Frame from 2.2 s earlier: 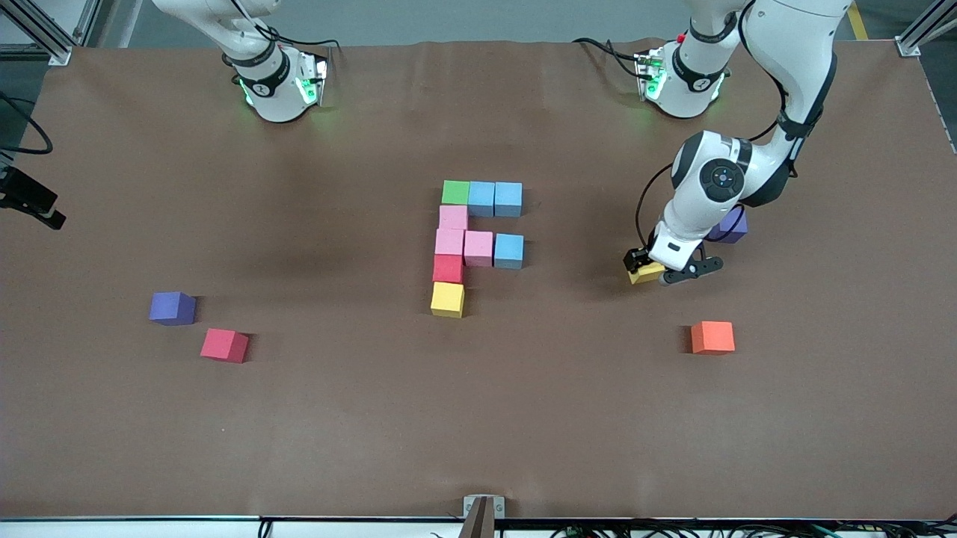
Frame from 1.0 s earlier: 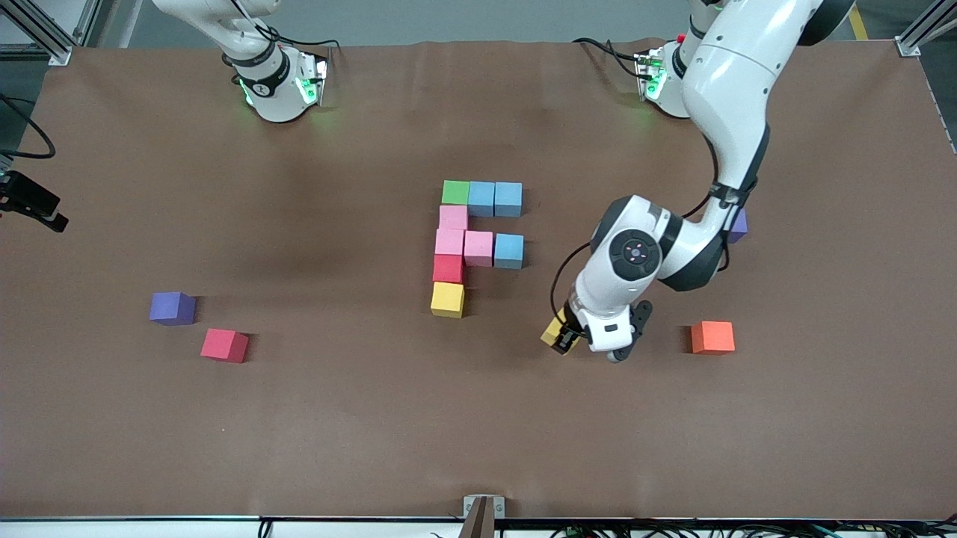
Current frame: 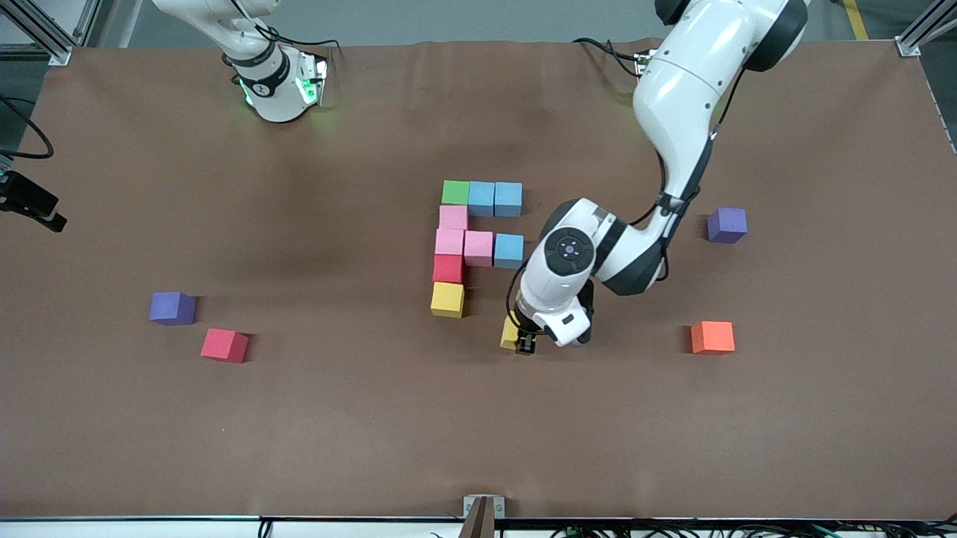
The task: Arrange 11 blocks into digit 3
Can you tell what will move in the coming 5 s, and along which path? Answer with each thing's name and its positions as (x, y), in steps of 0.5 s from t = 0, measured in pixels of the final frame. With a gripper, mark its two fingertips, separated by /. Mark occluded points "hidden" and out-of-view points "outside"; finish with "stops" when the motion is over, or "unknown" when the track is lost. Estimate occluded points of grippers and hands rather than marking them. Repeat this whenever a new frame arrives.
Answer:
yellow block: (516, 332) (506, 318) (493, 307) (487, 305) (481, 304) stops
robot's left gripper: (519, 346)/(522, 322) (509, 331)/(508, 308) (495, 317)/(492, 294) (490, 316)/(487, 294) (481, 313)/(480, 291) (479, 313)/(479, 291) (479, 314)/(479, 293) (480, 319)/(479, 292) (476, 326)/(477, 288) (492, 304)/(503, 263) (629, 331)/(652, 291)

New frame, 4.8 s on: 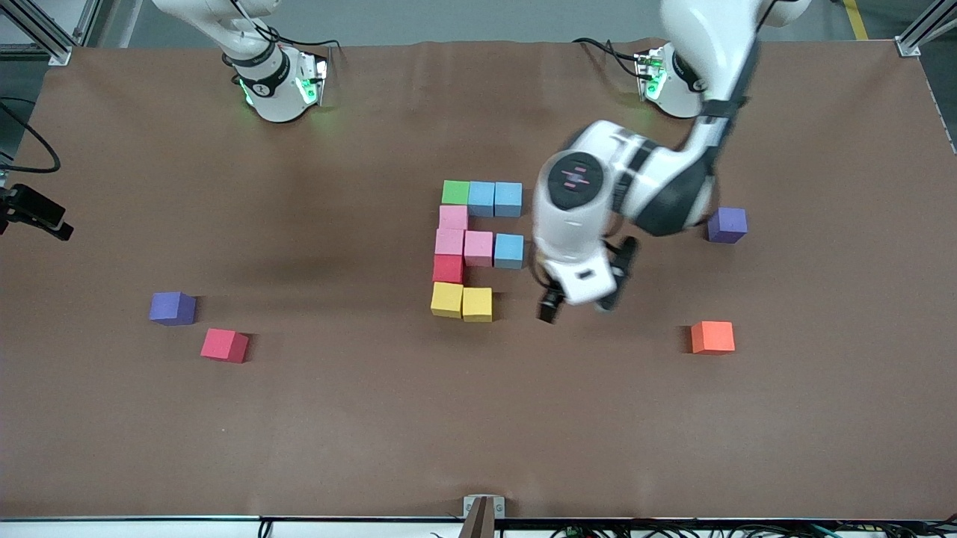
orange block: (712, 338) (712, 338) (712, 338) (712, 338) (711, 338) (693, 341) (637, 346) (568, 344) (543, 337) (532, 328) (525, 322)
robot's left gripper: (556, 316)/(574, 274) (692, 343)/(720, 308) (724, 346)/(761, 326) (710, 350)/(749, 338) (700, 346)/(740, 339) (686, 350)/(710, 342) (636, 363)/(653, 346) (568, 360)/(575, 336) (546, 350)/(545, 324) (538, 343)/(535, 317) (534, 338)/(531, 313)

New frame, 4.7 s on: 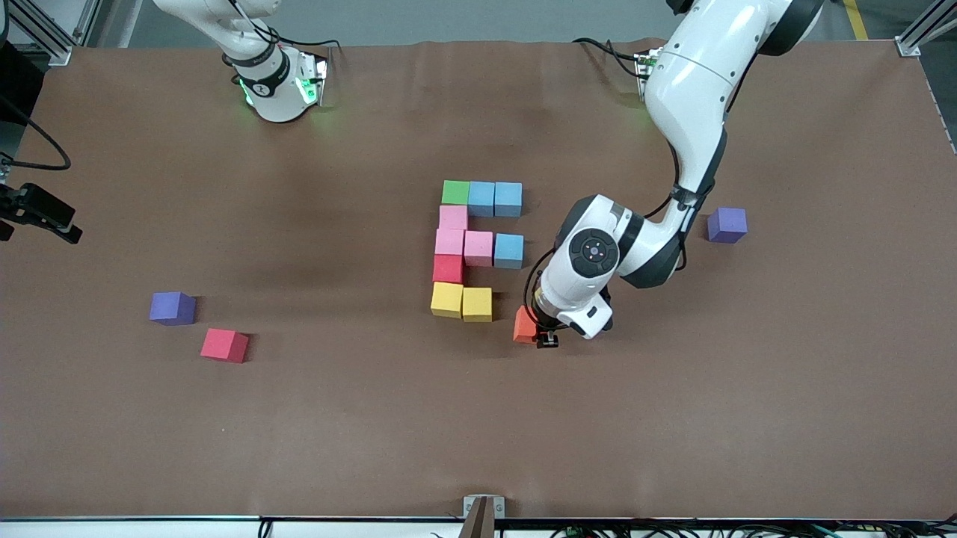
orange block: (529, 324) (523, 321) (517, 315) (512, 309) stops
robot's left gripper: (536, 339)/(534, 314) (534, 338)/(530, 313) (521, 332)/(517, 307) (517, 323)/(513, 299) (516, 321)/(511, 297) (514, 321)/(509, 297) (511, 319)/(506, 295) (512, 327)/(507, 289) (514, 327)/(513, 287) (568, 322)/(578, 277) (699, 320)/(726, 277)
robot's right gripper: (12, 235)/(76, 238) (12, 236)/(76, 239) (13, 237)/(77, 240) (14, 237)/(77, 240) (14, 237)/(77, 240) (12, 237)/(75, 240) (11, 237)/(74, 240) (10, 237)/(73, 241) (12, 239)/(75, 243) (15, 239)/(78, 243) (34, 242)/(98, 242)

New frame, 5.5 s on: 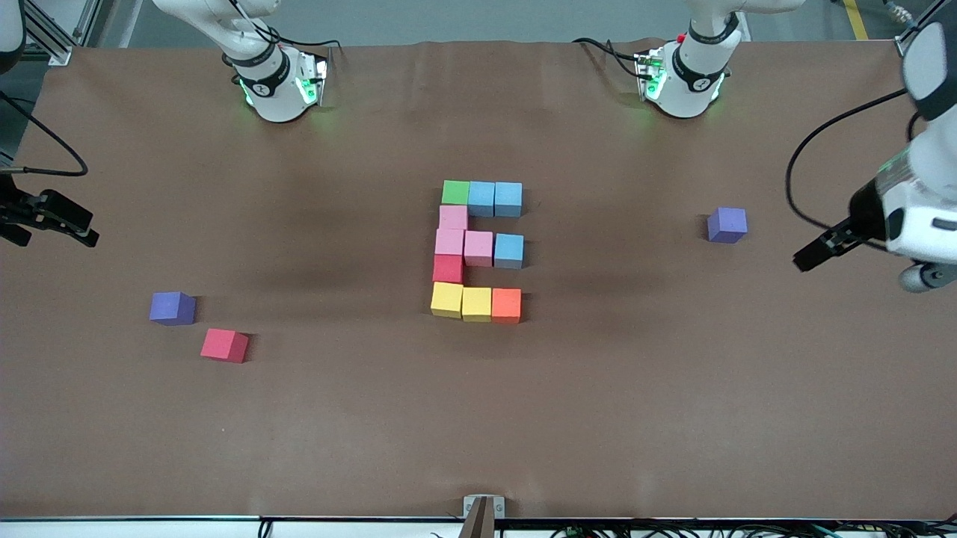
robot's left gripper: (801, 266)/(850, 238) (840, 215)/(899, 199) (828, 195)/(888, 186) (784, 189)/(845, 185) stops
robot's right gripper: (30, 241)/(93, 242) (31, 234)/(94, 235) (29, 231)/(92, 232) (30, 229)/(93, 230) (29, 229)/(92, 230) (29, 228)/(92, 230) (29, 228)/(91, 230) (29, 228)/(92, 230) (28, 228)/(91, 230) (31, 233)/(93, 234) (33, 262)/(95, 264)

